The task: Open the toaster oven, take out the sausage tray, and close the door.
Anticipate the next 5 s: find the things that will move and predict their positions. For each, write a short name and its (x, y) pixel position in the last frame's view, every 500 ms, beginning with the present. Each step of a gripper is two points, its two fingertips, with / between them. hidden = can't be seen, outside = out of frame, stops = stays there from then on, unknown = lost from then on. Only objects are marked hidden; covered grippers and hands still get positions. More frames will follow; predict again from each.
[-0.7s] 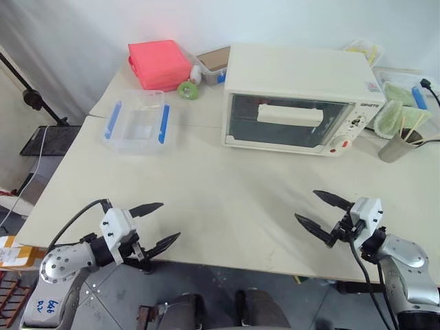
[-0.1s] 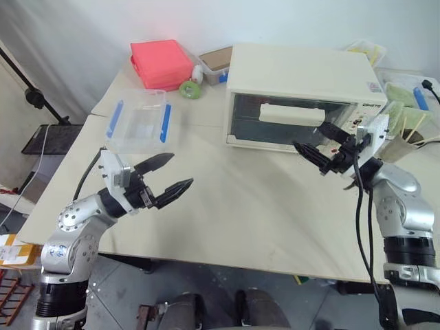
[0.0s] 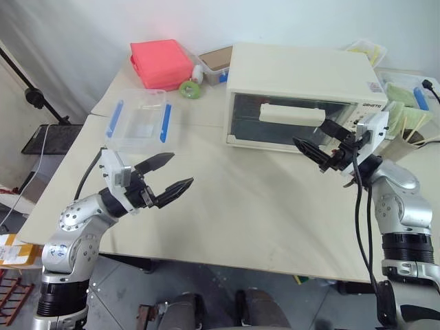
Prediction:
glass toaster oven door: (289, 123) (288, 135) (288, 142) (289, 148) (285, 162) (279, 167) (273, 170) (270, 170) stops
metal baking tray: hidden hidden (282, 111) (285, 112) (286, 112) (283, 111) (279, 110) (275, 109) (272, 107) (270, 117) (274, 135)
red sausage: hidden hidden (260, 99) (263, 100) (266, 100) (263, 99) (258, 99) (253, 98) (251, 94) (250, 106) (256, 123)
left gripper: (175, 153)/(194, 178) (186, 141)/(199, 155) (209, 130)/(214, 136) (234, 133)/(234, 136) (228, 149)/(231, 155) (211, 153)/(220, 170) (197, 157)/(212, 181) (212, 145)/(226, 171) (226, 116)/(241, 141) (226, 107)/(242, 131) (222, 115)/(235, 137)
right gripper: (314, 121)/(292, 138) (307, 145)/(286, 168) (301, 160)/(283, 188) (315, 178)/(297, 205) (331, 187)/(307, 211) (306, 144)/(282, 171) (289, 111)/(267, 138) (282, 109)/(271, 126) (277, 112)/(275, 120) (275, 131)/(275, 135) (278, 154)/(279, 159)

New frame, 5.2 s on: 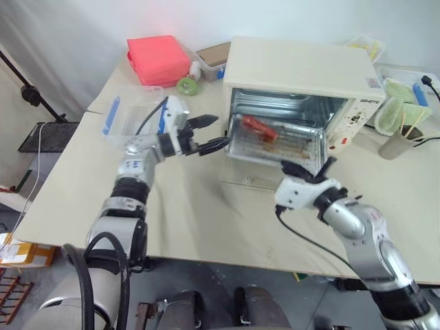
glass toaster oven door: (272, 168) (272, 168) (272, 168) (272, 168) (272, 168) (272, 168) (277, 158) (291, 123) (294, 122) (299, 124) (298, 124)
metal baking tray: (276, 142) (258, 147) (248, 151) (239, 151) (203, 165) (174, 165) (161, 164) (164, 168) (225, 186) (268, 188) (275, 199)
red sausage: (260, 128) (246, 138) (237, 143) (235, 159) (207, 175) (182, 170) (173, 167) (175, 174) (234, 205) (281, 202) (287, 215)
left gripper: (219, 118)/(232, 140) (220, 141)/(221, 146) (224, 156)/(222, 163) (218, 162)/(217, 166) (182, 178)/(180, 182) (163, 181)/(162, 186) (156, 180)/(156, 185) (155, 185)/(155, 189) (202, 198)/(200, 201) (244, 193)/(242, 195) (252, 201)/(249, 203)
right gripper: (281, 161)/(282, 167) (266, 165)/(268, 171) (258, 167)/(260, 174) (261, 164)/(258, 179) (311, 176)/(309, 181) (322, 193)/(321, 195) (320, 178)/(319, 181) (322, 150)/(321, 153) (323, 209)/(315, 245) (351, 209)/(336, 241) (353, 215)/(338, 246)

